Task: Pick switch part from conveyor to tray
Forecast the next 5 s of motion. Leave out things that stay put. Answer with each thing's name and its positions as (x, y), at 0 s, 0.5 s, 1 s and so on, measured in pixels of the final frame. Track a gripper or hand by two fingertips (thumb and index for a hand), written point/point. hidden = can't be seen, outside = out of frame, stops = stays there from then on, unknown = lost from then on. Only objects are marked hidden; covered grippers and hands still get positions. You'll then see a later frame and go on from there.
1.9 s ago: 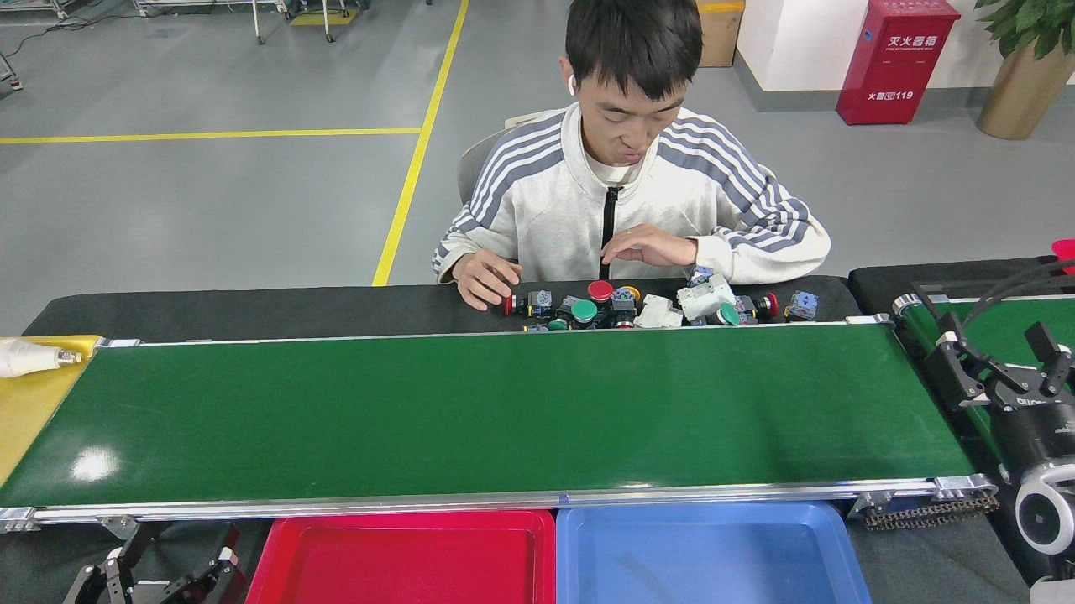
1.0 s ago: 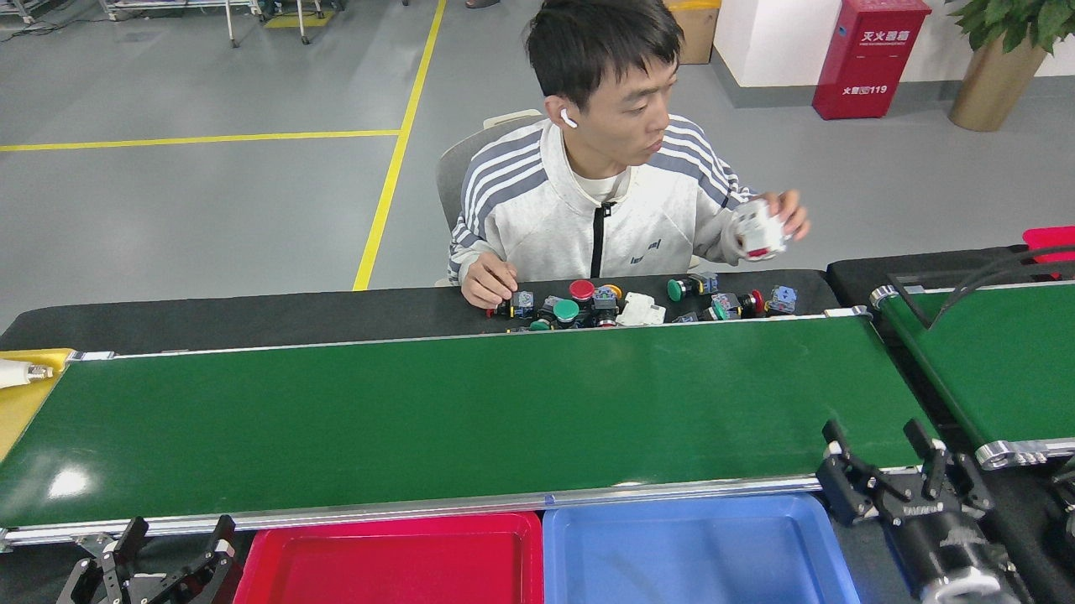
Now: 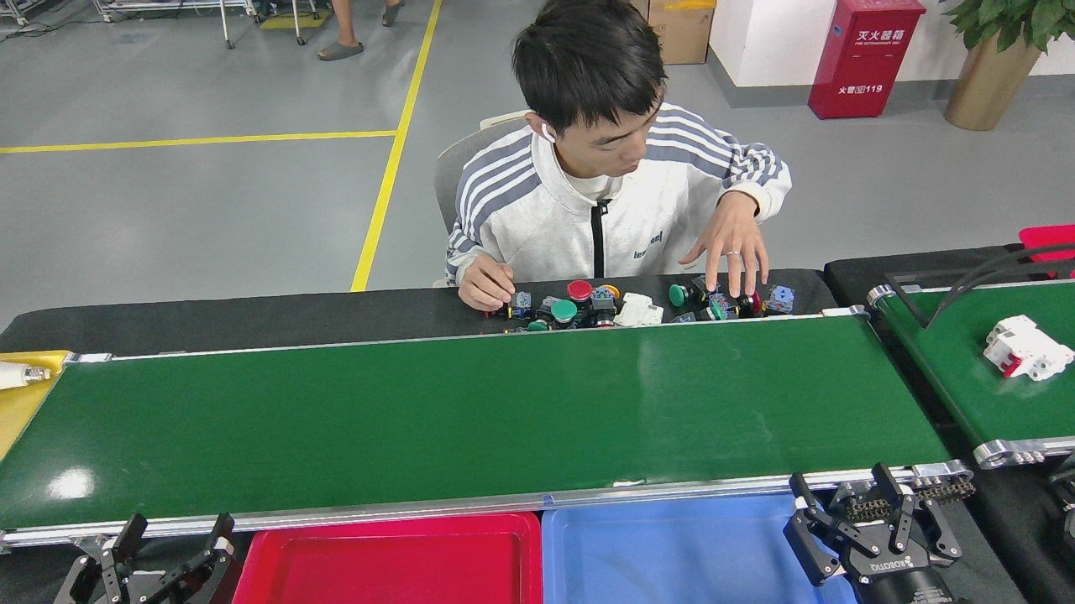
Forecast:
white circuit breaker with red lever: (1026, 349) (982, 352) (927, 366) (895, 383) (869, 392) (845, 397) (819, 394) (779, 378) (759, 529) (765, 589) (775, 595)
white circuit breaker: (638, 312) (638, 312) (640, 312) (644, 312) (649, 312) (660, 313) (671, 315) (668, 315) (652, 313) stops
red push-button switch: (739, 305) (739, 305) (743, 305) (738, 303) (769, 268) (958, 313) (1041, 348) (1008, 354) (960, 348) (913, 380) (877, 405)
red push-button switch: hidden hidden hidden (736, 309) (773, 273) (971, 324) (1071, 356) (1051, 361) (1006, 366) (940, 362) (898, 370)
green push-button switch: (717, 309) (714, 309) (718, 310) (711, 318) (710, 320) (719, 323) (730, 325) (733, 323) (750, 309) (936, 327) (1025, 340)
green push-button switch: (692, 292) (695, 294) (695, 282) hidden hidden hidden hidden hidden (739, 297) (946, 338) (1051, 361)
red push-button switch: (580, 300) (580, 300) (582, 300) (585, 300) (590, 300) (601, 301) (612, 302) (611, 302) (594, 301) stops
yellow push-button switch: (605, 302) (605, 302) (606, 302) (610, 302) (615, 302) (626, 303) (638, 305) (634, 304) (618, 302) stops
red push-button switch: (586, 319) (586, 319) (589, 319) (593, 319) (599, 319) (610, 320) (621, 320) (618, 320) (602, 319) stops
green push-button switch: (779, 300) (781, 302) (785, 302) (790, 303) (796, 304) (809, 307) (816, 312) hidden hidden hidden hidden
red push-button switch: (509, 304) (509, 304) (510, 304) (515, 304) (520, 304) (529, 304) (540, 304) (537, 304) (521, 304) stops
green push-button switch: (559, 309) (559, 309) (561, 309) (564, 309) (568, 309) (579, 310) (590, 310) (589, 310) (573, 309) stops
green push-button switch: (536, 325) (536, 325) (537, 325) (541, 325) (547, 325) (557, 325) (568, 325) (565, 325) (550, 325) stops
hand on the left: (512, 279)/(509, 299) (512, 279)/(511, 299) (517, 280)/(515, 299) (520, 282)/(520, 300) (527, 282)/(529, 300) (539, 283)/(538, 300) (552, 283)/(551, 299) (552, 280)/(549, 297) (534, 281)/(533, 299) stops
hand on the right: (682, 262)/(710, 292) (700, 281)/(727, 314) (710, 282)/(715, 308) (716, 279)/(714, 301) (745, 248)/(751, 260) (941, 287)/(962, 307) (871, 307)/(906, 326) (720, 318)/(731, 325) (714, 297)/(732, 308) (915, 309)/(944, 335) (771, 294)/(770, 293)
robot's left gripper: (144, 519)/(226, 519) (144, 516)/(226, 516) (144, 514)/(226, 514) (144, 508)/(225, 509) (143, 506)/(225, 507) (149, 487)/(230, 488) (169, 473)/(248, 477) (166, 470)/(246, 474) (144, 478)/(226, 479) (143, 485)/(225, 486) (147, 499)/(227, 499)
robot's right gripper: (879, 470)/(801, 478) (882, 470)/(804, 479) (881, 468)/(803, 477) (893, 467)/(816, 472) (920, 416)/(847, 414) (889, 419)/(820, 420) (851, 394)/(800, 394) (789, 381)/(787, 382) (791, 549)/(737, 587) (870, 492)/(796, 497) (883, 496)/(806, 496)

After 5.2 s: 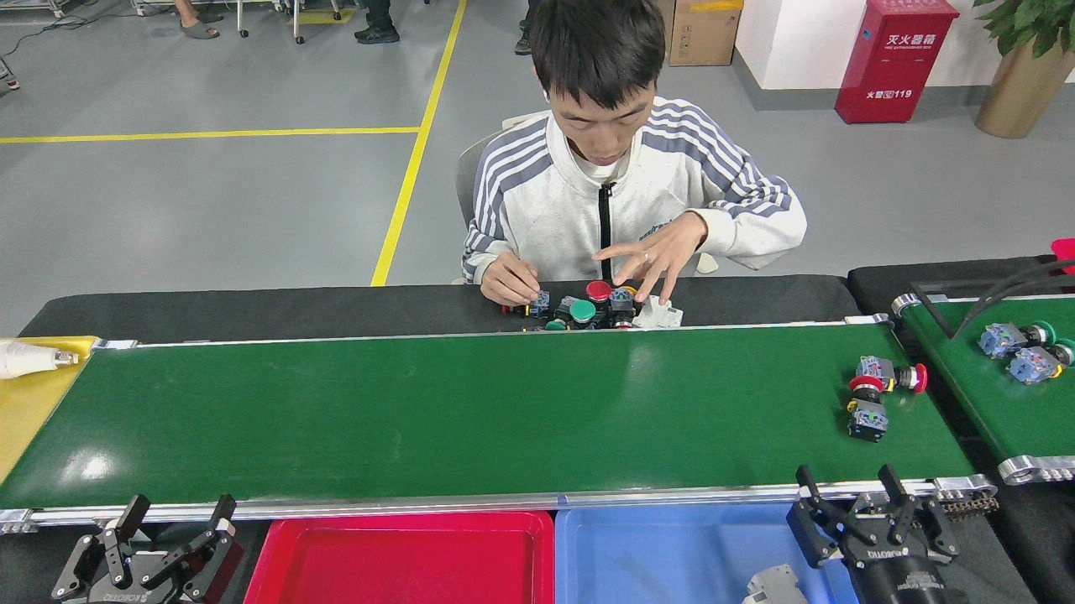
white circuit breaker: (658, 314) (660, 314) (659, 313) (664, 313) (675, 315) (666, 314) (670, 314) (677, 315) stops
red push-button switch: (867, 408) (833, 409) (786, 411) (660, 472) (509, 589) hidden hidden hidden hidden hidden hidden
red push-button switch: (890, 376) (860, 379) (823, 380) (791, 381) (769, 386) (722, 385) (689, 386) (662, 386) (626, 386) (601, 386) (562, 384)
green push-button switch: (1014, 339) (994, 346) (966, 368) (922, 399) (901, 410) (851, 407) (817, 409) (795, 406) (773, 394) (742, 391) (645, 431)
green push-button switch: (1041, 361) (1015, 371) (971, 396) (910, 430) (878, 442) (827, 439) (792, 441) (773, 434) (760, 415) (716, 398) (624, 449)
red push-button switch: (598, 302) (589, 299) (677, 273) (836, 228) hidden (1047, 382) (1012, 392) (966, 425) (950, 445) (921, 449) (879, 445)
yellow push-button switch: (623, 304) (623, 305) (699, 268) (833, 205) hidden (1016, 341) (999, 348) (965, 377) (891, 412) (864, 416) (824, 411)
red push-button switch: (608, 319) (609, 318) (692, 270) (836, 188) hidden (1049, 324) (1040, 336) (1031, 351) (1021, 365) (1022, 381) (954, 402)
green push-button switch: hidden hidden hidden hidden hidden hidden hidden (832, 262) (1065, 365) (1062, 373) (1023, 385)
red push-button switch: (526, 304) (529, 304) (528, 304) (533, 304) (550, 305) (551, 308) (562, 313) (596, 284) (697, 226) (1022, 298) (1052, 357)
green push-button switch: (578, 310) (578, 310) (574, 308) (576, 308) (588, 309) (581, 311) (592, 312) (616, 287) (652, 225) hidden hidden
green push-button switch: (554, 325) (555, 325) (554, 325) (557, 324) (569, 325) (563, 325) (567, 325) (601, 322) (618, 319) stops
hand on the left: (537, 282)/(534, 299) (540, 278)/(537, 294) (539, 276)/(535, 292) (540, 281)/(536, 298) (559, 284)/(555, 301) (574, 286)/(564, 306) (598, 301)/(572, 324) (629, 279)/(597, 303) (717, 232)/(702, 254) (1029, 296)/(1063, 307) (984, 264)/(992, 254)
hand on the right: (615, 279)/(593, 257) (591, 276)/(601, 314) (668, 250)/(691, 271) (896, 249)/(922, 258) (927, 313)/(930, 333) (672, 269)/(663, 279) (674, 270)/(662, 279) (785, 234)/(799, 253) (924, 289)/(951, 305) (697, 269)/(682, 283) (695, 271)/(680, 280)
robot's left gripper: (147, 500)/(228, 501) (137, 493)/(218, 496) (139, 494)/(220, 496) (150, 508)/(229, 511) (188, 501)/(264, 508) (177, 500)/(254, 506) (183, 487)/(261, 495) (186, 493)/(263, 501) (187, 494)/(264, 502) (193, 495)/(269, 503) (201, 483)/(277, 492)
robot's right gripper: (881, 473)/(805, 474) (875, 432)/(803, 426) (806, 408)/(799, 407) (646, 443)/(641, 447) (565, 499)/(527, 566) (852, 522)/(779, 518) (869, 482)/(793, 474) (817, 442)/(747, 439) (809, 410)/(742, 407) (728, 389)/(726, 389) (606, 446)/(596, 455)

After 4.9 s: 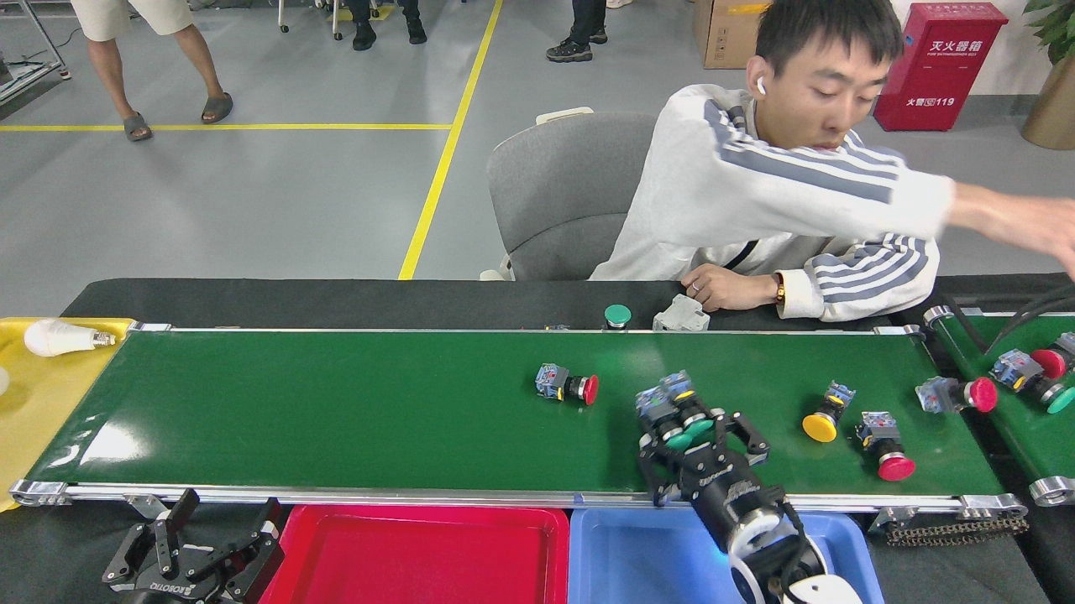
white circuit breaker with red lever: hidden (796, 602) hidden hidden hidden hidden (771, 591) hidden hidden (794, 600) (786, 596)
white circuit breaker: (680, 315) (676, 316) (644, 313) (641, 306) (642, 301) (791, 305) (1024, 338) (1005, 369) (957, 387) (884, 402) (820, 399)
red push-button switch: (566, 384) (522, 386) (453, 390) (415, 392) (387, 391) (366, 392) (396, 465) (433, 577) (450, 589) stops
green push-button switch: (687, 404) (449, 557) (393, 595) (386, 602) (384, 602) (381, 602) (385, 601) stops
green push-button switch: (662, 418) (462, 581) hidden hidden hidden hidden hidden hidden hidden hidden hidden
red push-button switch: (884, 445) (835, 443) (760, 429) (718, 429) (691, 430) (565, 485) (445, 560) (424, 542) (432, 530) (439, 518) (430, 519)
yellow push-button switch: (828, 411) (780, 409) (706, 399) (667, 399) (634, 401) (596, 405) (564, 411) (529, 413) (508, 412) (480, 410) (432, 411)
red push-button switch: (956, 394) (918, 426) (838, 408) (797, 407) (763, 409) (727, 411) (701, 417) (667, 419) (645, 423) (623, 414) (580, 422)
green push-button switch: (1033, 381) (949, 397) (863, 386) (822, 387) (790, 389) (755, 391) (731, 397) (698, 401) (677, 400) (650, 393) (600, 408)
red push-button switch: (1058, 356) (996, 360) (904, 358) (862, 363) (830, 367) (796, 369) (774, 375) (743, 379) (726, 384) (697, 384) (651, 378)
green push-button switch: hidden (1045, 357) (964, 340) (926, 342) (881, 350) (844, 356) (823, 364) (794, 367) (779, 374) (751, 376) (703, 373)
red push-button switch: hidden hidden hidden (568, 320) (576, 319) (575, 318) (598, 316) (752, 298) (983, 333) (1037, 397) (976, 397)
green push-button switch: (616, 319) (610, 319) (574, 315) (600, 311) (604, 304) (601, 303) (626, 307) (767, 270) (981, 285) (1031, 350) (983, 359)
hand on the left: (1072, 273)/(1073, 262) (607, 244)/(621, 245) (587, 293)/(549, 317) (600, 298)/(572, 327) (601, 305)/(574, 323) (595, 301)/(578, 321) (622, 302)/(612, 324) (762, 298)/(768, 305) (974, 302)/(1005, 291) (1041, 312)/(1073, 302) outside
hand on the right: (694, 272)/(679, 282) (687, 270)/(672, 281) (643, 280)/(629, 303) (643, 271)/(628, 299) (634, 268)/(622, 293) (764, 294)/(784, 312) (884, 290)/(905, 302) (714, 265)/(703, 278) (699, 283)/(684, 292) (709, 287)/(694, 296) (700, 291)/(685, 304)
robot's left gripper: (198, 491)/(274, 500) (291, 454)/(360, 473) (347, 422)/(415, 438) (378, 399)/(440, 411) (360, 393)/(421, 398) (346, 384)/(388, 383) (396, 414)/(424, 422) (396, 536)/(446, 589) (234, 492)/(305, 499) (336, 437)/(395, 468) (391, 398)/(441, 430)
robot's right gripper: (633, 430)/(632, 431) (491, 517)/(454, 597) (747, 481)/(675, 488) (759, 443)/(688, 442) (693, 430)/(689, 430) (548, 467)/(521, 490) (556, 473)/(499, 528) (822, 509)/(744, 509) (697, 442)/(629, 455) (671, 411)/(606, 425) (624, 383)/(602, 388)

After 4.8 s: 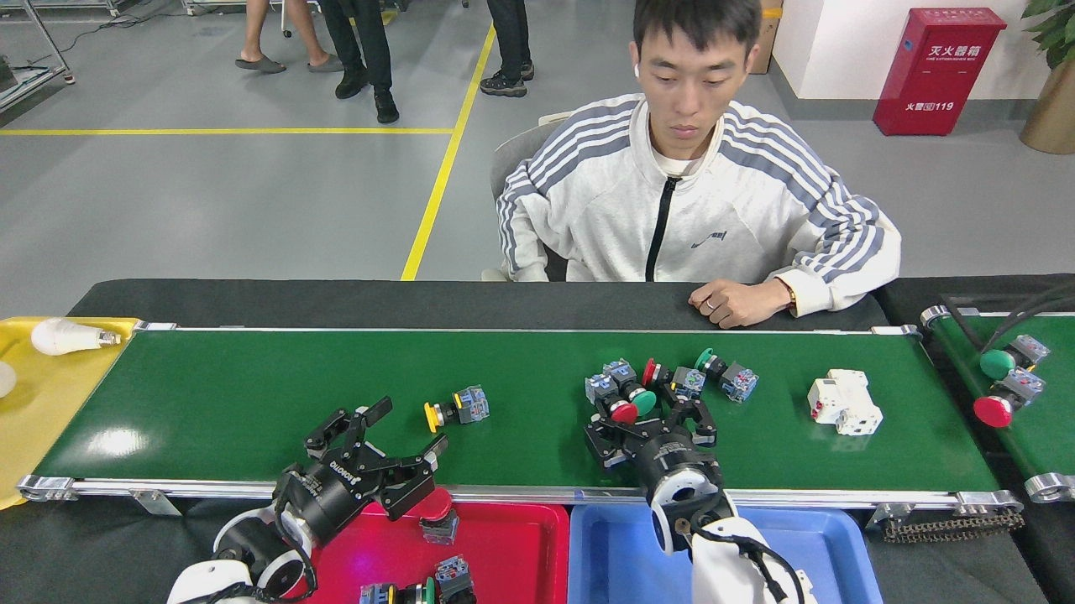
white circuit breaker with red lever: (793, 599) (777, 592) (764, 587) (763, 587) (772, 592) (791, 601) (796, 602) (781, 594) (767, 588) stops
white circuit breaker: (845, 403) (788, 395) (736, 390) (698, 391) (674, 395) (653, 398) (633, 391) (652, 498) (672, 573) (679, 582) (680, 581)
red push-button switch: (454, 586) (439, 589) (426, 594) (418, 601) (427, 599) (445, 595) (448, 594) (434, 598) (423, 601) stops
green push-button switch: (396, 597) (383, 600) (371, 602) (365, 602) hidden (386, 602) (386, 602) hidden hidden hidden hidden
red push-button switch: (437, 517) (421, 521) (407, 525) (404, 528) (416, 527) (434, 522) (439, 519) (423, 525) (411, 528) stops
yellow push-button switch: (457, 409) (402, 414) (361, 421) (369, 447) (379, 522) (384, 548) (387, 543) (370, 551) (358, 558) stops
red push-button switch: (610, 399) (544, 451) (493, 511) (497, 586) (506, 585) (523, 582) (527, 579) (513, 583) (502, 586) stops
green push-button switch: (630, 388) (563, 434) (500, 483) (460, 536) (471, 535) (490, 531) (495, 529) (479, 533) (466, 535) stops
red push-button switch: (674, 381) (623, 375) (575, 371) (538, 373) (516, 374) (504, 373) (477, 371) (421, 377) (369, 382) (331, 384) (302, 382)
green push-button switch: (727, 374) (674, 371) (624, 369) (587, 371) (564, 373) (552, 373) (525, 372) (470, 377) (418, 381) (380, 382) (358, 374)
red push-button switch: (1008, 398) (937, 397) (873, 396) (836, 398) (814, 406) (802, 416) (773, 418) (714, 413) (660, 409) (620, 409) (589, 409)
green push-button switch: (1013, 357) (945, 361) (884, 365) (850, 368) (830, 377) (821, 388) (794, 389) (735, 383) (682, 379) (643, 379) (612, 379)
hand on the right: (705, 289)/(690, 300) (692, 293)/(679, 308) (682, 297)/(670, 314) (682, 297)/(670, 314) (695, 299)/(683, 317) (719, 304)/(707, 323) (726, 306)/(714, 325) (704, 301)/(694, 320) (687, 297)/(676, 316) stops
robot's left gripper: (390, 406)/(442, 441) (376, 398)/(426, 424) (353, 403)/(385, 414) (382, 441)/(384, 442) (358, 518)/(408, 570) (256, 488)/(323, 504) (214, 470)/(286, 475) (218, 469)/(290, 476) (296, 405)/(362, 410) (296, 405)/(359, 408) (287, 379)/(350, 381)
robot's right gripper: (666, 392)/(603, 406) (594, 387)/(593, 387) (501, 495)/(447, 557) (627, 454)/(562, 486) (792, 473)/(715, 472) (691, 408)/(625, 418) (629, 390)/(626, 391) (687, 469)/(647, 491) (730, 486)/(660, 501) (747, 426)/(678, 441) (669, 390)/(611, 416)

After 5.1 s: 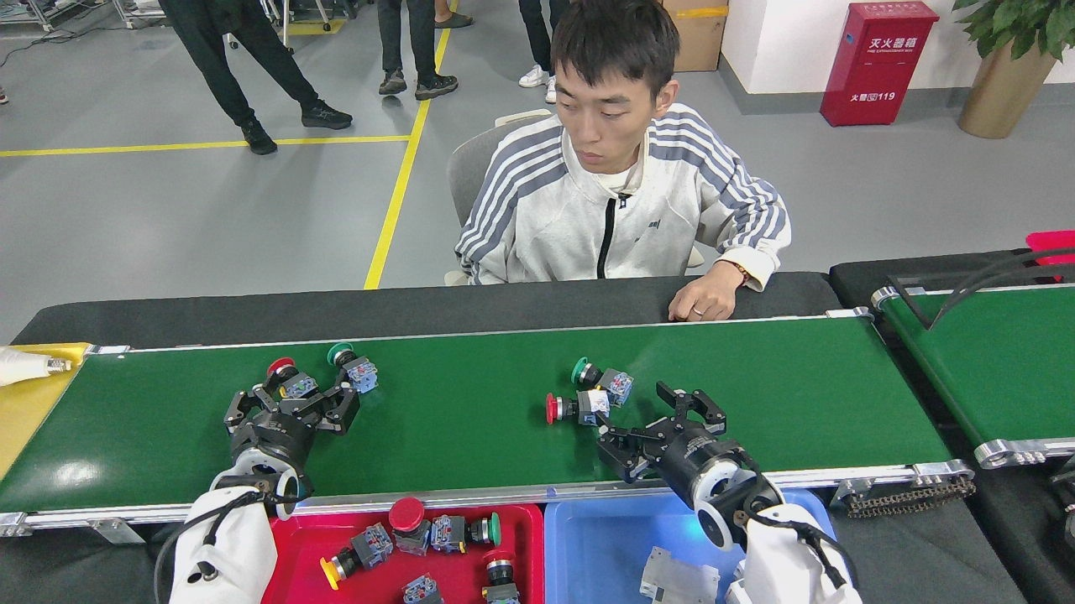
white circuit breaker with red lever: (763, 587) hidden hidden (781, 597) (760, 587) (738, 578) (708, 565) (696, 561) (712, 568) (739, 579) (755, 585)
white circuit breaker: (679, 581) (692, 586) (694, 587) (696, 587) (678, 583) (652, 578) (622, 572) (612, 569) (627, 573) (654, 578) (669, 582)
red push-button switch: (410, 525) (428, 518) (430, 517) (429, 520) (408, 530) (379, 542) (346, 558) (334, 563) (348, 557) (376, 544) (395, 538)
yellow push-button switch: (358, 555) (376, 544) (378, 542) (374, 537) (352, 547) (324, 563) (290, 582) (278, 589) (293, 582) (321, 565) (339, 555)
red push-button switch: (499, 579) (516, 574) (517, 574) (517, 577) (504, 581) (481, 585) (455, 591) (445, 592) (458, 590) (483, 586) (497, 584)
green push-button switch: (464, 532) (482, 527) (484, 527) (483, 530) (462, 536) (436, 544) (404, 554) (392, 558) (407, 554) (434, 545) (451, 541)
red push-button switch: (292, 381) (322, 375) (370, 468) (325, 558) hidden hidden hidden hidden hidden hidden hidden
green push-button switch: (353, 367) (353, 354) (349, 364) (312, 367) (249, 381) (169, 405) (68, 445) (37, 455) (140, 484) (268, 572) (313, 600)
red push-button switch: (578, 408) (541, 374) (539, 384) (512, 534) hidden hidden hidden hidden hidden hidden hidden
green push-button switch: (601, 379) (576, 371) (573, 380) (514, 518) (463, 576) (432, 577) (402, 585) (392, 589) (406, 586) (432, 579) (448, 574)
hand on the left: outside (554, 268)/(566, 275) (526, 249)/(541, 257) (442, 253)/(448, 264) (383, 274)/(387, 285) (348, 292)/(350, 305) (301, 307)/(304, 320) (284, 314)/(286, 328) (303, 309)/(305, 321) (345, 297)/(345, 309) (368, 290)/(366, 304)
hand on the right: (682, 297)/(670, 314) (704, 298)/(695, 320) (701, 292)/(697, 314) (711, 291)/(716, 313) (693, 282)/(705, 304) (659, 272)/(674, 292) (612, 271)/(627, 289) (594, 270)/(609, 286) (616, 271)/(633, 287) (659, 278)/(679, 294) (678, 290)/(702, 310)
robot's left gripper: (284, 374)/(343, 374) (320, 374)/(332, 374) (367, 470)/(395, 492) (298, 505)/(357, 545) (216, 503)/(286, 518) (148, 414)/(221, 407) (48, 457)/(127, 436) (47, 457)/(61, 452) (121, 445)/(133, 444) (226, 573)/outside (174, 543)/(248, 560)
robot's right gripper: (657, 388)/(601, 414) (565, 373)/(555, 378) (557, 376)/(556, 377) (520, 493)/(475, 561) (616, 431)/(561, 477) (873, 447)/(797, 445) (863, 424)/(787, 426) (842, 412)/(768, 417) (841, 416)/(768, 421) (863, 417)/(788, 422) (881, 473)/(802, 480)

